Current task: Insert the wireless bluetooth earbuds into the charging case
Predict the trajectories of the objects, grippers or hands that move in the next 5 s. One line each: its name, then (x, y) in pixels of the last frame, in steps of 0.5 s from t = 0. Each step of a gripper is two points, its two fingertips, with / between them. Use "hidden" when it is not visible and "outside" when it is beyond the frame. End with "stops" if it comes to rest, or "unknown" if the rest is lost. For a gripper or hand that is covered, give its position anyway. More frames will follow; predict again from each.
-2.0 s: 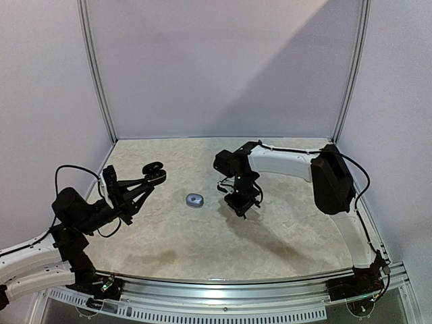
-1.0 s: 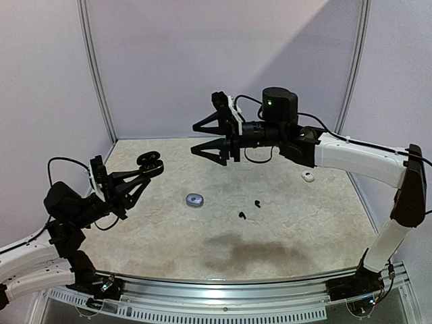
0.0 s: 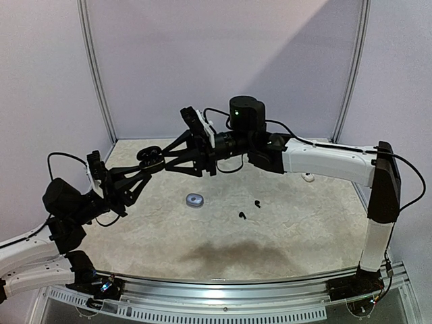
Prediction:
robot's left gripper: (148, 168)/(150, 174) (148, 167)/(150, 173) (149, 167)/(151, 173) (149, 167)/(151, 173) (154, 167)/(158, 178) (155, 169)/(157, 174) (154, 167)/(157, 173) (149, 164)/(152, 170) (150, 167)/(154, 173) stops
robot's right gripper: (165, 169)/(162, 156) (162, 173)/(159, 162) (161, 171)/(158, 163) (161, 170)/(159, 163) (161, 171)/(159, 165) (162, 174)/(160, 167) (164, 178)/(161, 162) (202, 161)/(211, 154) (228, 210)/(238, 204) (233, 213)/(241, 209) (238, 217)/(244, 213)

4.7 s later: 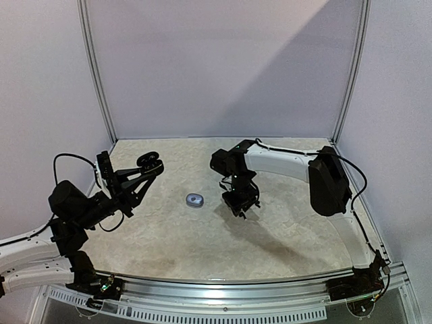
black earbud: (242, 215) (238, 209) (223, 185) (178, 152) (159, 160) (156, 165) stops
robot's right gripper: (236, 215)/(244, 211) (239, 216)/(243, 214) (222, 186)/(225, 184) (172, 133)/(174, 128) (159, 160)/(159, 154) (158, 164)/(158, 158) (158, 164)/(159, 158) (156, 164)/(157, 155) (155, 164)/(157, 155) (152, 165)/(155, 149) (152, 163)/(157, 140)

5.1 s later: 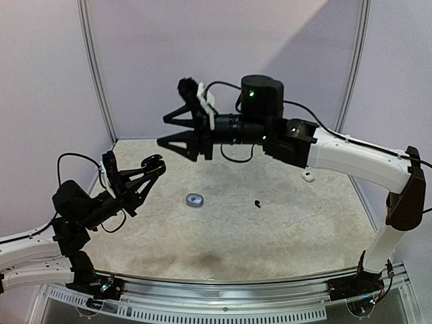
black charging case: (154, 166) (158, 171) (162, 177) (164, 180) (166, 184) stops
black earbud: (155, 166) (159, 171) (163, 177) (165, 180) (167, 185) stops
robot's left gripper: (153, 169)/(156, 174) (157, 175)/(160, 180) (163, 182)/(165, 188) (164, 183)/(166, 189) (166, 188)/(168, 196) (166, 189)/(168, 197) (166, 188)/(168, 195) (167, 188)/(169, 195) (165, 186)/(169, 196) stops
robot's right gripper: (159, 142)/(165, 120) (172, 154)/(180, 123) (160, 183)/(161, 147) (161, 184)/(163, 151) (158, 180)/(161, 151) (162, 178)/(164, 155) (170, 177)/(170, 164) (170, 179)/(170, 175) stops

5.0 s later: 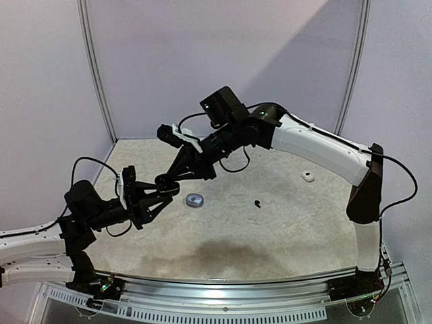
black charging case: (167, 185) (167, 185) (166, 182) (163, 179) (161, 181) (161, 181) (160, 179) (159, 177) (158, 174) (155, 164) (151, 152)
black earbud: (168, 186) (168, 186) (167, 182) (163, 180) (162, 182) (162, 182) (161, 179) (160, 177) (159, 175) hidden hidden
black earbud: (257, 204) (257, 204) (257, 204) (257, 204) (257, 204) (257, 204) (247, 189) (237, 173) (227, 157) (192, 154) (155, 151)
robot's left gripper: (168, 187)/(172, 198) (169, 189)/(172, 196) (168, 186)/(170, 193) (164, 184)/(167, 189) (163, 185)/(166, 191) (163, 186)/(166, 191) (163, 187)/(166, 193) (163, 187)/(166, 193) (159, 179)/(163, 184) (153, 162)/(158, 167) (151, 155)/(157, 160)
robot's right gripper: (170, 179)/(169, 176) (170, 179)/(169, 175) (170, 175)/(171, 165) (189, 131)/(198, 126) (237, 186)/(252, 181) (249, 201)/(260, 196) (255, 204)/(263, 201) (257, 203)/(261, 202) (228, 163)/(232, 162) (159, 126)/(161, 124) (146, 141)/(149, 138)

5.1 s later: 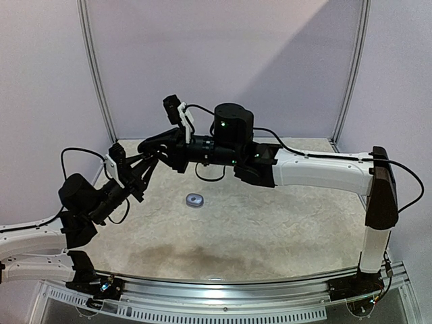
robot's right gripper: (144, 146)/(147, 143) (142, 148)/(144, 145) (141, 147)/(144, 143) (141, 148)/(144, 145) (139, 152)/(144, 146) (139, 152)/(145, 147) (138, 155)/(145, 147) (137, 159)/(146, 148) stops

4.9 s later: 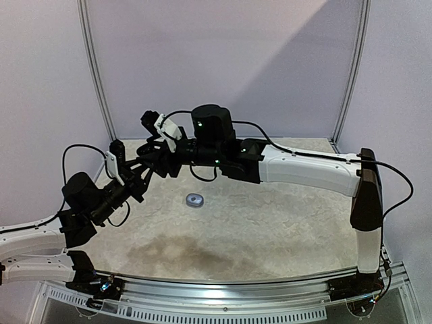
black charging case: (149, 153) (152, 155) (156, 158) (160, 162) (160, 162) (161, 163) (161, 163) (171, 182) (173, 189) (173, 186) (173, 185)
black earbud: hidden hidden (157, 159) (160, 162) hidden hidden hidden (171, 183) hidden hidden hidden
black earbud: hidden hidden (159, 158) (161, 161) hidden hidden hidden (173, 182) hidden hidden hidden
robot's left gripper: (151, 158)/(156, 162) (153, 160)/(158, 163) (157, 163)/(161, 167) (162, 167)/(165, 171) (162, 167)/(166, 172) (162, 167)/(166, 172) (163, 168)/(167, 173) (170, 184)/(173, 192) (172, 187)/(175, 195) (172, 185)/(175, 192) (173, 184)/(175, 191)
robot's right gripper: (139, 159)/(149, 141) (139, 158)/(149, 136) (155, 143)/(157, 130) (158, 156)/(159, 148) (157, 162)/(158, 156) (157, 163)/(158, 159) (159, 162)/(160, 157) (163, 151)/(164, 147) (180, 174)/(183, 164) (183, 196)/(181, 170) (177, 187)/(176, 180)

